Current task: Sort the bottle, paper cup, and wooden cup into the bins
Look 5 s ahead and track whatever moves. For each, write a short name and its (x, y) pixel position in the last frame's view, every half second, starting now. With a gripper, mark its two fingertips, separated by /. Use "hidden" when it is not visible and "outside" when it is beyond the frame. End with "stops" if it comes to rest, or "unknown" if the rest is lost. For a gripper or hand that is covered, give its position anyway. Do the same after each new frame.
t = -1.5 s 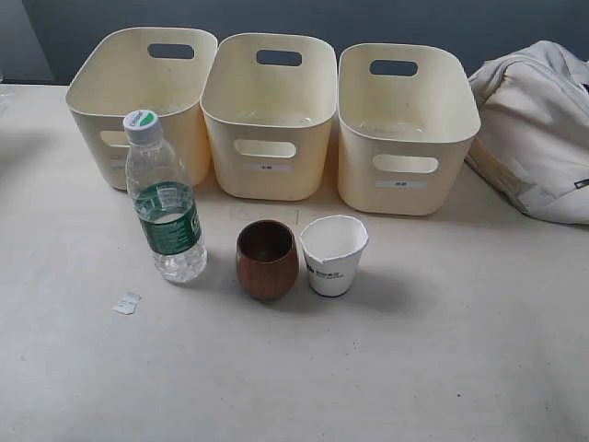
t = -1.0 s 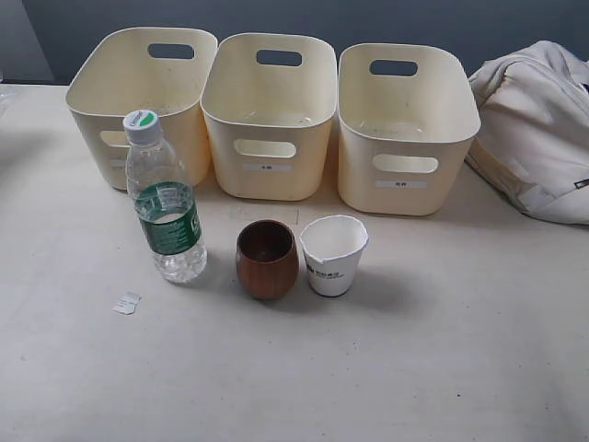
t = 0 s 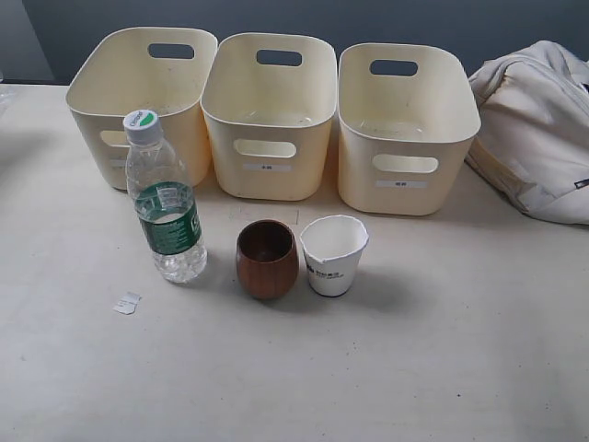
white paper cup: (333, 255) (335, 254) (336, 252) (338, 250) (344, 238) (348, 207) (353, 158) (383, 74) (402, 75) (397, 134) (403, 152)
robot's right gripper: outside (557, 177)/(560, 177) (346, 206)/(402, 193) (347, 235)/(388, 218) (366, 224)/(366, 223) (365, 195)/(366, 194) (370, 154)/(371, 153) (407, 55)/(408, 55) (424, 76)/(425, 76) (393, 84)/(455, 76) (369, 61)/(445, 50)

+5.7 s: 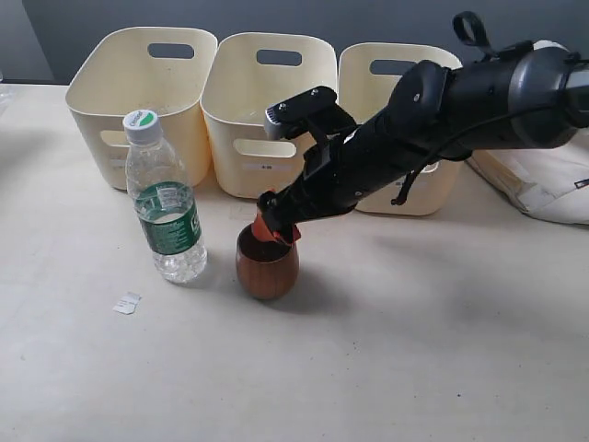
brown wooden cup: (267, 260) (273, 252) (259, 151) (260, 99) (282, 119) stops
clear plastic bottle with green label: (165, 200) (165, 200) (165, 200) (165, 200) (165, 200) (165, 200) (165, 200) (161, 194) (110, 104) (129, 75) (132, 67)
robot's right gripper: (259, 232)/(317, 193) (286, 233)/(303, 219) (282, 164)/(288, 160) (269, 32)/(276, 30) (253, 86)/(313, 64) (232, 32)/(306, 6) (130, 173)/(190, 112) (118, 212)/(159, 164) (65, 87)/(106, 50) (98, 3)/outside (93, 68)/(160, 31)

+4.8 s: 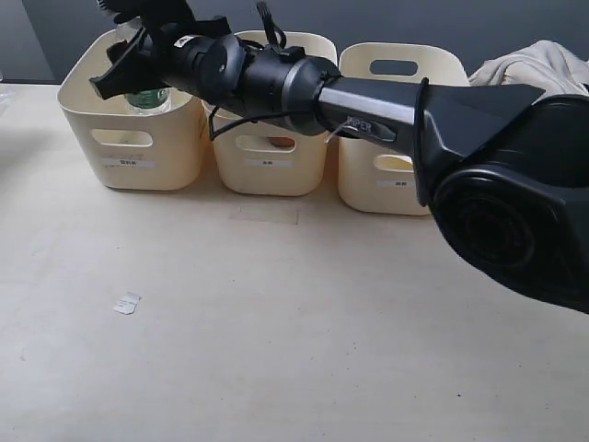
clear plastic bottle with green label: (140, 57) (120, 81) (131, 79) (124, 79) stops
robot's right gripper: (110, 53)/(152, 31) (72, 48)/outside (216, 53)/(216, 53) (329, 118)/(329, 118) (442, 216)/(443, 216) (469, 312)/(469, 312) (472, 356)/(472, 355) (478, 349)/(478, 349) outside outside outside

